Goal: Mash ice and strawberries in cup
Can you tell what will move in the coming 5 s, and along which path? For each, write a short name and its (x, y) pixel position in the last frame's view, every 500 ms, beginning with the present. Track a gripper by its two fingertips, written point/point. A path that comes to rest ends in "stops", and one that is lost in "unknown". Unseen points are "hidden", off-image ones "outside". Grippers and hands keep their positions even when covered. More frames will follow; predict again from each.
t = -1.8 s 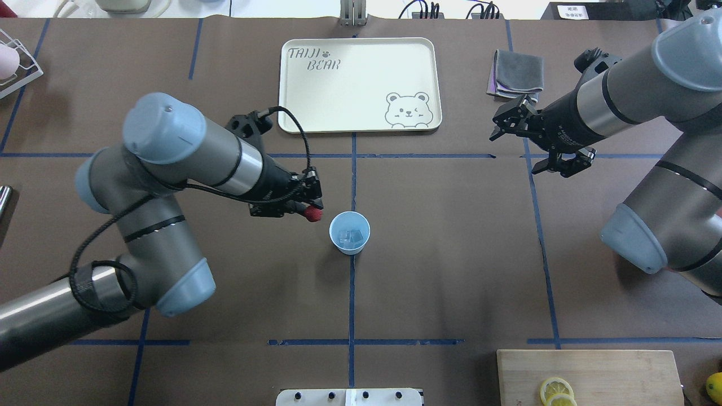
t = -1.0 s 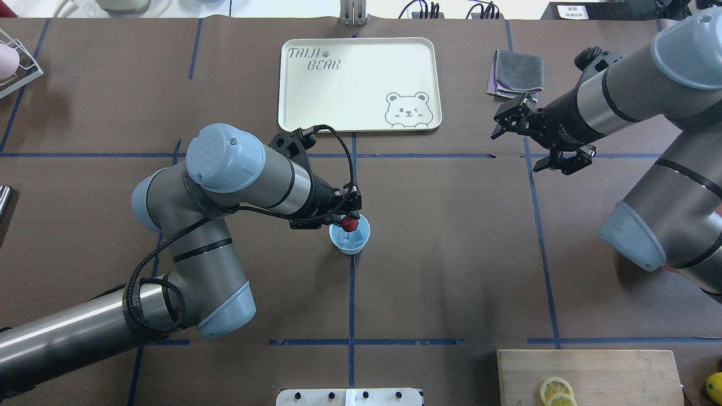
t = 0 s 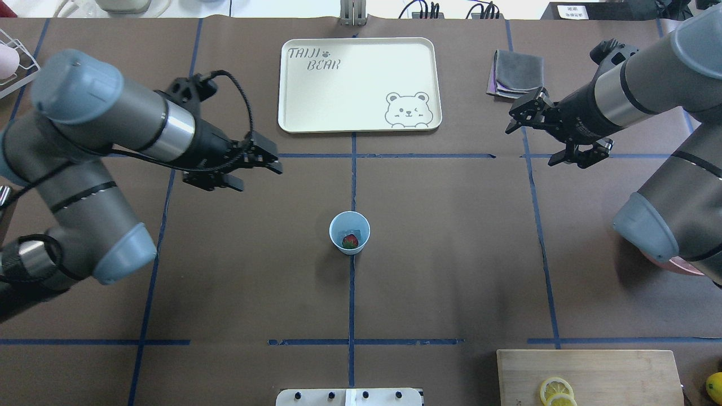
steel muddler with black tip: (1, 210) (1, 210) (1, 210) (1, 210) (1, 210) (1, 210) (1, 210) (1, 209) (37, 207) (145, 200) (252, 194)
robot's left gripper: (242, 186)/(278, 170) (100, 170)/(133, 168) outside/(34, 161) outside/(9, 168) outside/(26, 190) outside/(21, 201) outside/(16, 207) outside/(10, 209) (11, 190)/(24, 190) (92, 140)/(103, 143) (265, 145)/(275, 153)
robot's right gripper: (509, 131)/(548, 160) (537, 130)/(577, 157) (570, 127)/(612, 152) stops

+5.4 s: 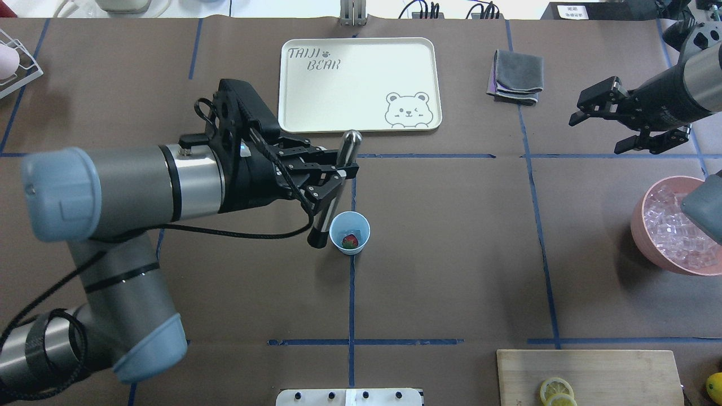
steel muddler with black tip: (335, 189) (347, 193) (359, 197) (361, 207) (360, 219) (370, 210) (369, 184) (344, 146) (262, 134) (134, 135) (45, 161)
robot's left gripper: (346, 157)/(356, 170) (373, 160)/(384, 173) (371, 163)/(382, 176) (370, 181)/(380, 193) (369, 196)/(378, 208) (379, 189)/(389, 202) (383, 159)/(395, 172) (348, 127)/(359, 139) (275, 113)/(287, 123) (147, 105)/(160, 112) (45, 138)/(59, 141)

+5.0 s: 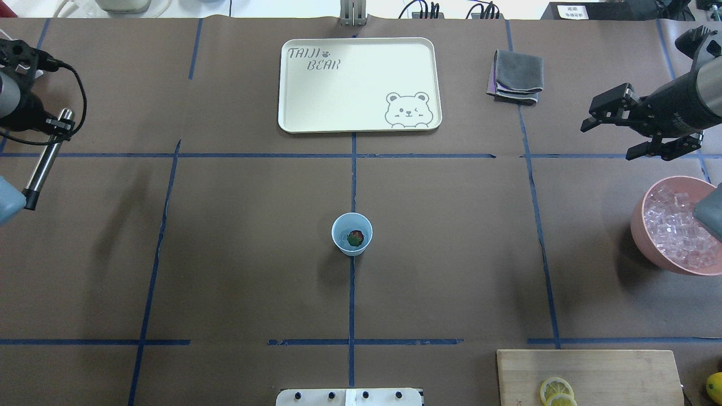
steel muddler with black tip: (47, 159) (13, 187) (1, 192) stops
robot's left gripper: (52, 134)/(66, 138) (10, 171)/(24, 173) outside/(10, 185) outside/(7, 191) outside/(8, 190) outside/(14, 191) outside/(24, 184) outside outside outside outside
robot's right gripper: (583, 129)/(625, 154) (586, 131)/(627, 157) (586, 131)/(628, 157) (586, 131)/(628, 157) (585, 131)/(627, 156) (584, 130)/(626, 156) (584, 130)/(626, 156) (610, 124)/(652, 148) (674, 116)/(718, 131) outside outside

